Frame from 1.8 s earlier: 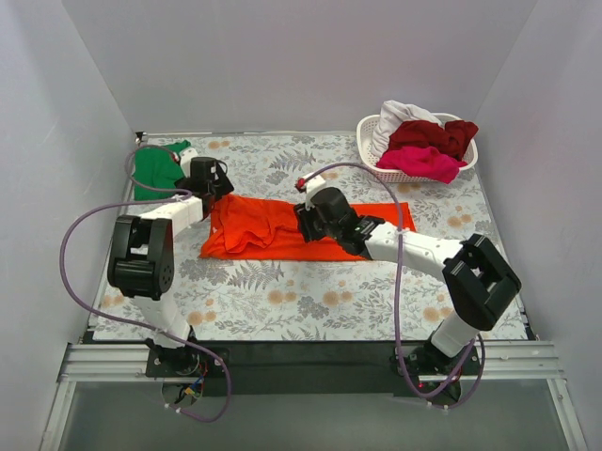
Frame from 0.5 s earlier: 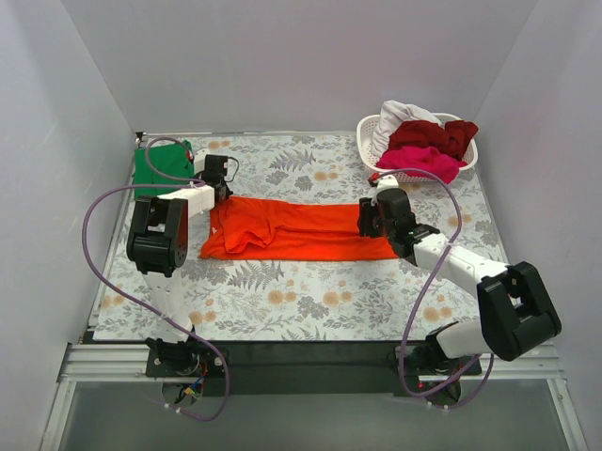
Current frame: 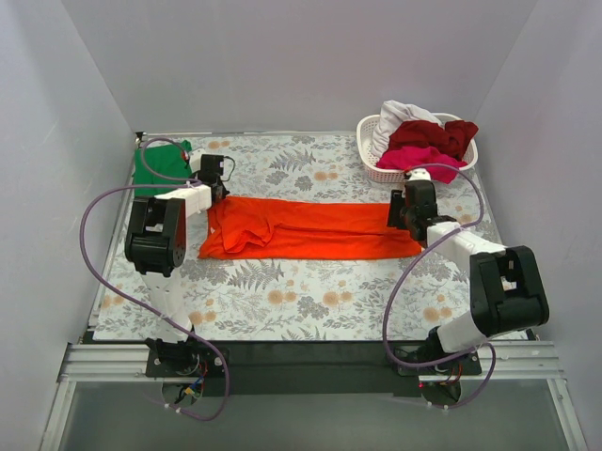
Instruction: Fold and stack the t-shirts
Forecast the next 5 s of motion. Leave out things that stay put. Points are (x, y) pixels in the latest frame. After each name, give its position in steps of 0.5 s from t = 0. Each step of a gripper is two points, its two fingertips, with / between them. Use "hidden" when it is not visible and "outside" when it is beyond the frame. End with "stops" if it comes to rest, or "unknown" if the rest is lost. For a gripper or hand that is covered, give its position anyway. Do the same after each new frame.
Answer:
robot's left gripper: (212, 197)/(215, 195) (212, 197)/(216, 195) (207, 199)/(211, 198) (196, 202)/(200, 200) (189, 202)/(205, 192) (192, 199)/(201, 193) (195, 205)/(202, 200) (197, 204)/(200, 201) (196, 204)/(199, 201) (192, 205)/(194, 203) (181, 208)/(189, 202)
robot's right gripper: (390, 216)/(404, 217) (401, 210)/(414, 212) (411, 212)/(413, 213) (418, 213)/(420, 214) (396, 208)/(407, 211) (387, 208)/(399, 210) (386, 207)/(398, 209) (394, 209)/(396, 209) (396, 209)/(399, 209) (400, 208)/(402, 209) (404, 208)/(406, 209)

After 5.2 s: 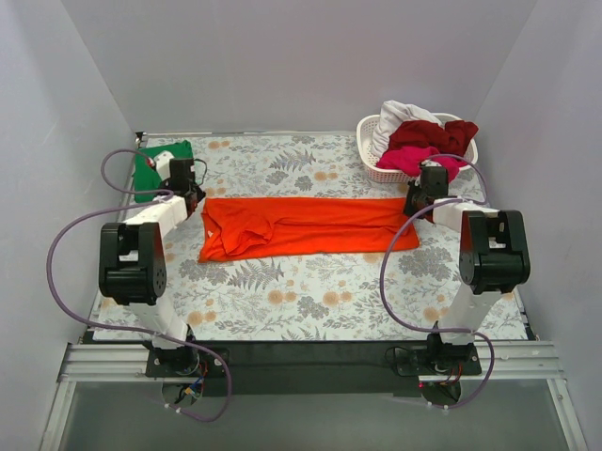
orange t-shirt: (305, 226) (305, 231) (307, 228) (305, 230) (299, 234) (292, 238) (297, 245) (303, 248) (304, 248) (305, 239) (310, 221)
robot's left gripper: (187, 200)/(195, 194) (238, 221)/(248, 216) (239, 216)/(248, 212) (243, 200)/(252, 197) (248, 185)/(257, 182) (252, 179)/(260, 177) (290, 180)/(299, 180) (279, 175)/(303, 175) (270, 199)/(294, 197) (276, 190)/(299, 186) (282, 176)/(304, 171)
robot's right gripper: (405, 210)/(408, 211) (408, 225)/(410, 226) (403, 220)/(418, 221) (389, 232)/(402, 232) (359, 244)/(372, 242) (340, 280)/(354, 276) (319, 304)/(333, 298) (324, 268)/(342, 262) (314, 248)/(329, 241) (308, 243)/(321, 238) (316, 220)/(329, 217)

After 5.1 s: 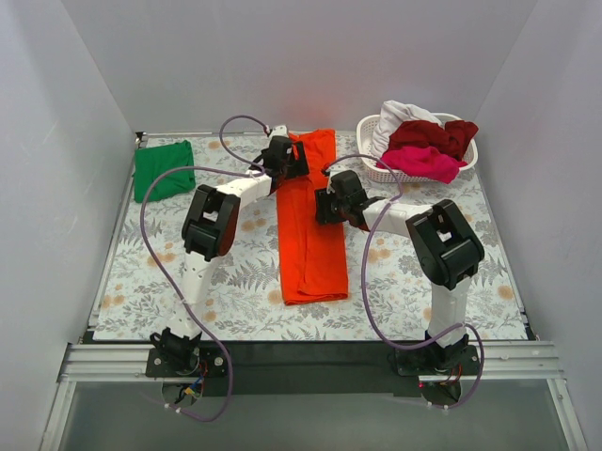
robot's left gripper: (283, 172)/(305, 167) (276, 178)/(301, 175) (255, 213)/(283, 207) (254, 280)/(282, 274) (261, 292)/(286, 285) (271, 298)/(289, 293) (274, 303)/(288, 299) (279, 305)/(283, 304) (281, 305)/(284, 304) (279, 317)/(282, 317) (280, 306)/(283, 305)
robot's right gripper: (316, 218)/(329, 215) (315, 222)/(330, 217) (328, 266)/(346, 258) (342, 283)/(361, 277) (339, 289)/(358, 285) (338, 294)/(351, 292) (337, 296)/(347, 293) (339, 296)/(342, 295) (339, 296)/(342, 296) (337, 308)/(339, 308) (334, 295)/(336, 294)

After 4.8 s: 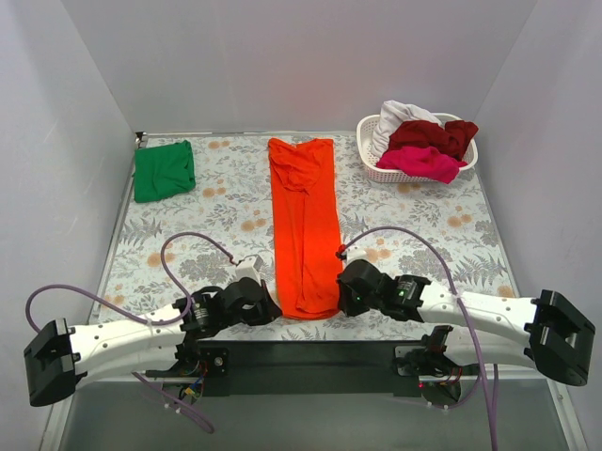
orange t-shirt: (306, 228) (304, 217) (305, 208) (304, 199) (304, 194) (304, 190) stops
robot's left gripper: (279, 312)/(283, 312) (280, 279)/(284, 278) (280, 244)/(283, 243) (276, 211)/(279, 210) (274, 191)/(277, 190) (272, 189)/(275, 188) (269, 185)/(276, 183) (261, 189)/(282, 183) (263, 225)/(285, 219) (265, 230)/(281, 226) (270, 232)/(283, 228)
robot's right gripper: (337, 306)/(339, 305) (331, 275)/(334, 274) (332, 243)/(334, 242) (325, 210)/(327, 209) (327, 196)/(329, 196) (326, 187)/(328, 187) (324, 186)/(336, 183) (330, 198)/(357, 192) (328, 218)/(348, 214) (330, 226)/(343, 225) (331, 228)/(336, 227)

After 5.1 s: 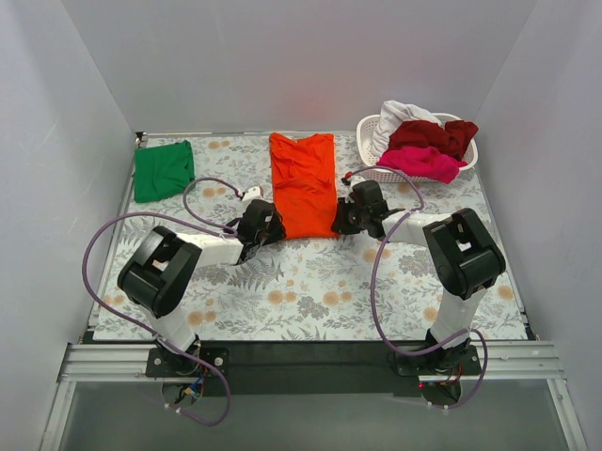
orange t-shirt: (305, 186) (308, 206) (312, 228) (315, 260) (316, 287) (313, 294) (309, 282) (306, 274) (304, 262) (307, 256) (310, 250)
robot's left gripper: (272, 233)/(285, 229) (279, 238)/(282, 237) (277, 278)/(281, 277) (289, 317)/(293, 317) (296, 344)/(299, 346) (304, 334)/(306, 336) (295, 293)/(297, 294) (280, 268)/(284, 268) (272, 238)/(276, 238) (282, 225)/(285, 225) (286, 217)/(289, 217)
robot's right gripper: (331, 228)/(335, 228) (331, 233)/(333, 233) (336, 276)/(338, 275) (349, 306)/(351, 305) (353, 337)/(354, 336) (339, 325)/(340, 323) (331, 291)/(332, 289) (325, 259)/(327, 257) (328, 241)/(331, 240) (338, 229)/(340, 228) (343, 229)/(346, 228)

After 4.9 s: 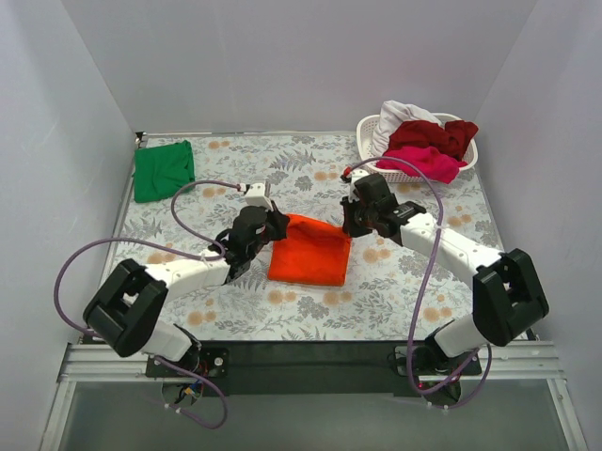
orange t-shirt: (310, 250) (310, 249) (311, 246) (311, 246) (311, 246) (313, 246) (315, 245) (306, 231) (261, 189) (228, 176) (195, 162)
robot's left gripper: (285, 217)/(289, 217) (278, 199)/(301, 198) (259, 200)/(289, 196) (258, 236)/(282, 229) (269, 247)/(289, 239) (289, 245)/(306, 239) (305, 248)/(314, 245) (301, 236)/(305, 235) (254, 186)/(259, 185) (223, 167)/(227, 166) (187, 151)/(192, 150)
robot's right gripper: (343, 229)/(345, 228) (343, 225)/(359, 221) (341, 220)/(368, 214) (334, 249)/(360, 245) (333, 250)/(356, 246) (328, 245)/(346, 241) (324, 244)/(340, 240) (329, 251)/(346, 247) (337, 259)/(355, 253) (333, 272)/(349, 265) (329, 274)/(344, 266)

